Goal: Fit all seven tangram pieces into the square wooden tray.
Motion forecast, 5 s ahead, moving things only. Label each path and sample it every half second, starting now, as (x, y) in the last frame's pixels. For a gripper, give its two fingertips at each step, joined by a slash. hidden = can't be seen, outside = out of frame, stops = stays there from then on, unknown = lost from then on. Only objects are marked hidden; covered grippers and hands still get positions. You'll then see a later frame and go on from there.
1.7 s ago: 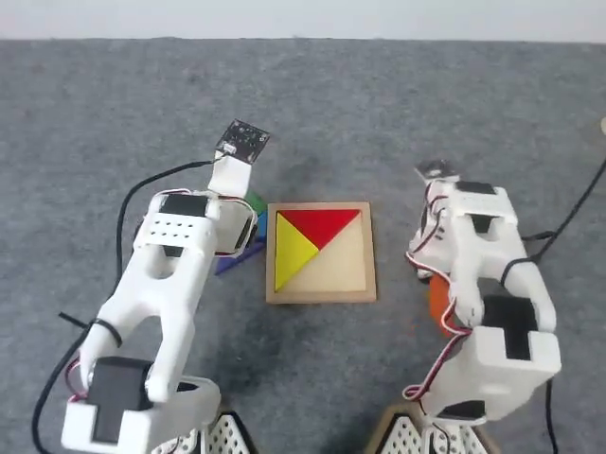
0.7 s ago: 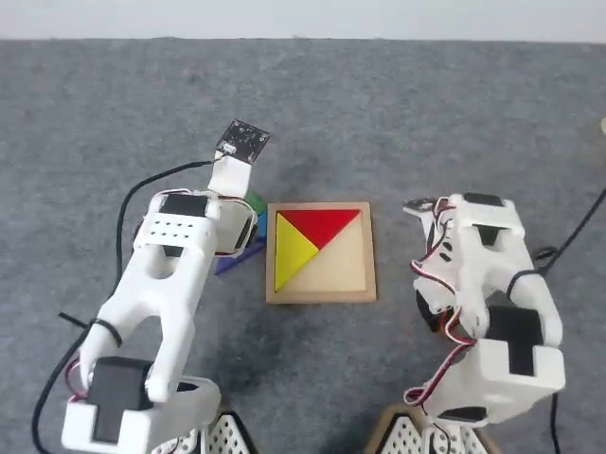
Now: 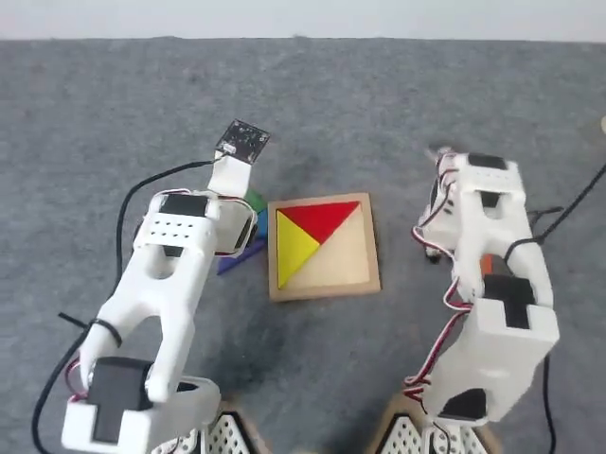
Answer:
orange parallelogram: (483, 274) (485, 285) (486, 288) hidden (487, 281) (489, 281) (490, 281) (492, 281) (493, 287) (494, 294) hidden
right gripper: (434, 259)/(472, 259) (439, 256)/(475, 254) (431, 267)/(464, 259) (465, 270)/(497, 270) (475, 264)/(505, 269) (480, 264)/(508, 270) (485, 264)/(512, 271) (490, 264)/(516, 271) (472, 265)/(499, 268) (454, 266)/(482, 265) (467, 259)/(496, 263)

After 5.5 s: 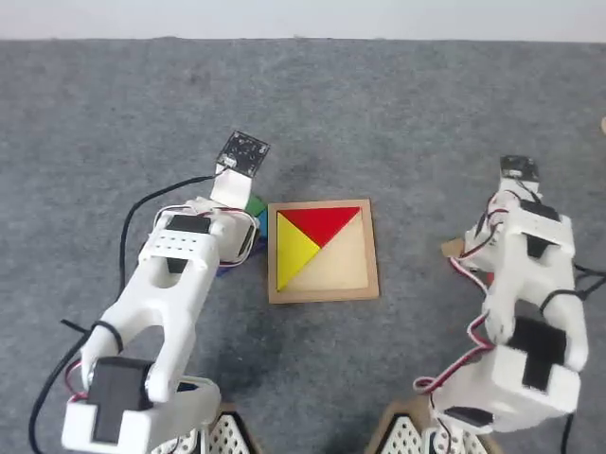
orange parallelogram: (499, 290) (503, 296) hidden hidden hidden hidden hidden hidden (499, 283) (415, 249) (345, 248)
right gripper: (487, 270)/(515, 274) (496, 278)/(523, 285) (500, 283)/(526, 291) (503, 288)/(530, 297) (505, 288)/(532, 298) (507, 288)/(534, 298) (509, 288)/(536, 298) (508, 281)/(535, 290) (489, 269)/(517, 276) (405, 240)/(433, 241) (331, 246)/(358, 240)

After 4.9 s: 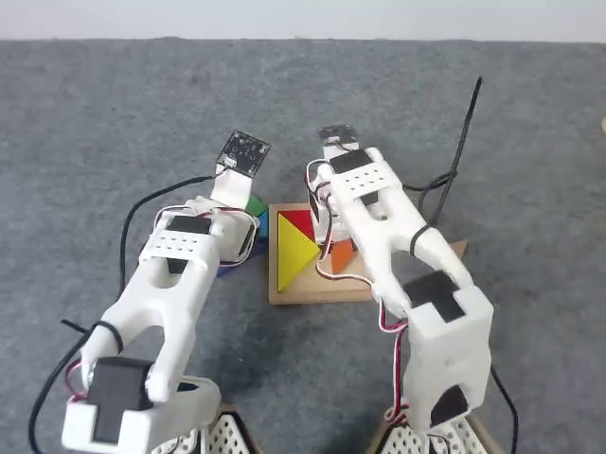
orange parallelogram: (344, 249) (352, 246) (357, 245) hidden hidden (359, 235) stops
small tan triangle: (455, 253) (455, 253) (455, 253) (455, 253) hidden hidden (455, 253) (455, 252) (452, 247) (443, 242) (438, 243)
right gripper: (330, 247)/(357, 241) (335, 243)/(362, 237) (341, 248)/(366, 242) (349, 268)/(368, 259) (360, 246)/(381, 239) (387, 225)/(411, 223) (451, 249)/(476, 253) (439, 253)/(466, 256) (439, 241)/(464, 249) (433, 222)/(456, 242) (428, 228)/(450, 247)

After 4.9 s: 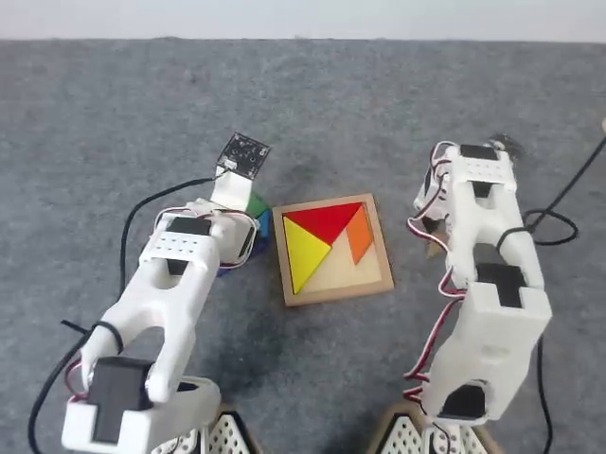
right gripper: (429, 228)/(451, 247) (425, 230)/(448, 249) (426, 230)/(448, 249) (431, 229)/(452, 248) (440, 223)/(460, 245) (443, 220)/(462, 245) (438, 220)/(456, 247) (436, 220)/(453, 249) (440, 223)/(454, 250) (436, 225)/(451, 247) (424, 229)/(443, 244)

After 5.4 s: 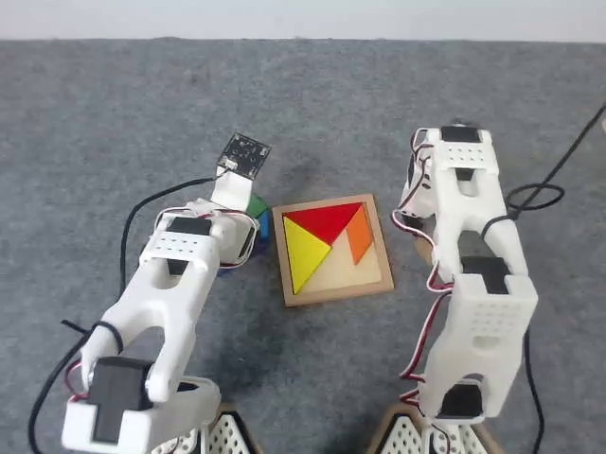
small tan triangle: (427, 247) (424, 246) (422, 246) (420, 246) (418, 246) (415, 246) (408, 241) (382, 243) (344, 253) stops
right gripper: (414, 232)/(437, 242) (410, 236)/(434, 243) (407, 241)/(431, 244) (404, 245)/(429, 245) (404, 249)/(426, 244) (403, 253)/(423, 243) (395, 249)/(417, 239) (370, 251)/(391, 240) (333, 259)/(353, 247) stops

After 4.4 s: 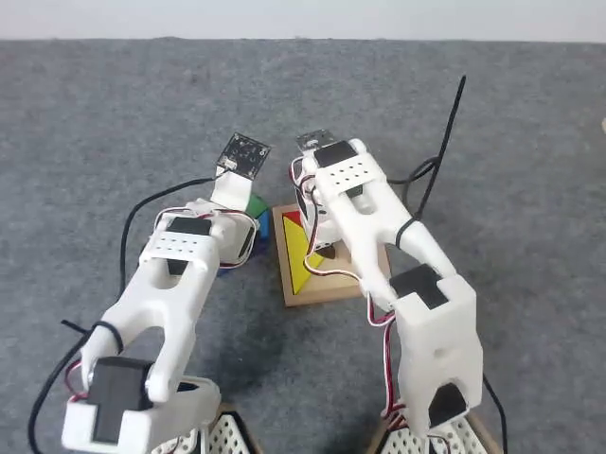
green square: (248, 206) (248, 206) (248, 206) (248, 206) hidden (248, 206) (248, 206) (248, 206) (250, 207) (248, 202) (246, 190)
left gripper: (241, 246)/(234, 242) (241, 246)/(234, 242) (241, 246)/(234, 242) (245, 247)/(237, 243) (273, 254)/(266, 249) (334, 256)/(327, 250) (333, 241)/(326, 236) (253, 201)/(238, 197) (256, 218)/(232, 203) (259, 218)/(232, 196) (259, 208)/(233, 183)
right gripper: (329, 256)/(350, 246) (330, 258)/(351, 247) (342, 251)/(364, 239) (357, 235)/(381, 228) (415, 261)/(439, 256) (449, 312)/(471, 309) stops

